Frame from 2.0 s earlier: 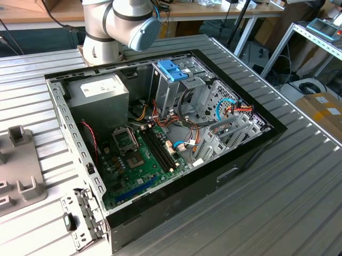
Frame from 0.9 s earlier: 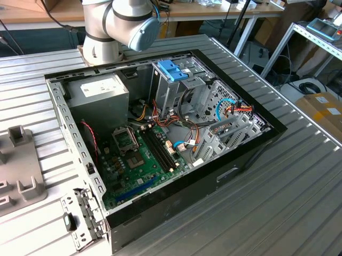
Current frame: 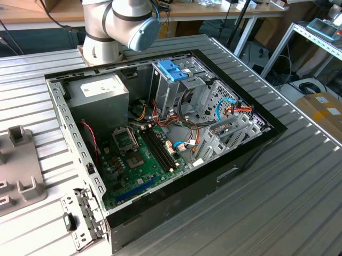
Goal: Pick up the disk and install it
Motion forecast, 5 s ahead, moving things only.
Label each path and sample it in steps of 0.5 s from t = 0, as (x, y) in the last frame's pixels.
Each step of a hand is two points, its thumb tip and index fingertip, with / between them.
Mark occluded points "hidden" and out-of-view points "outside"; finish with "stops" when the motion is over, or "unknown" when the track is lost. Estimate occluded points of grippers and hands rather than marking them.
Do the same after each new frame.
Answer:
gloved human hand: outside outside (316, 7)/(311, 12) (317, 10)/(314, 14) (323, 10)/(321, 15) (332, 9)/(332, 17) (334, 8)/(333, 16) (334, 7)/(332, 14) (334, 7)/(331, 14) (334, 7)/(332, 15) (335, 9)/(333, 16)

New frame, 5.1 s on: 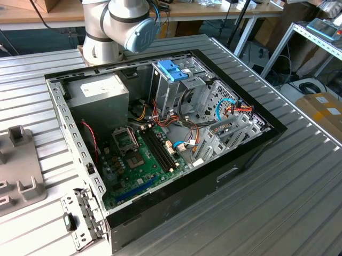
gloved human hand: (336, 9)/(333, 17) (337, 9)/(335, 17) (338, 9)/(336, 16) (339, 9)/(337, 16) (337, 11)/(334, 17) (334, 13)/(330, 18) (331, 14)/(327, 20) (335, 12)/(332, 19) (336, 9)/(333, 15) (338, 5)/(335, 10) (338, 5)/(335, 10)

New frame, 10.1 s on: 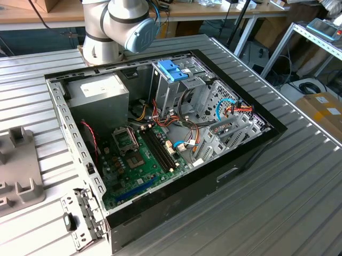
gray plastic holder tray: (19, 172) (19, 172) (19, 172) (19, 172) (19, 172) (17, 171) (13, 171) stops

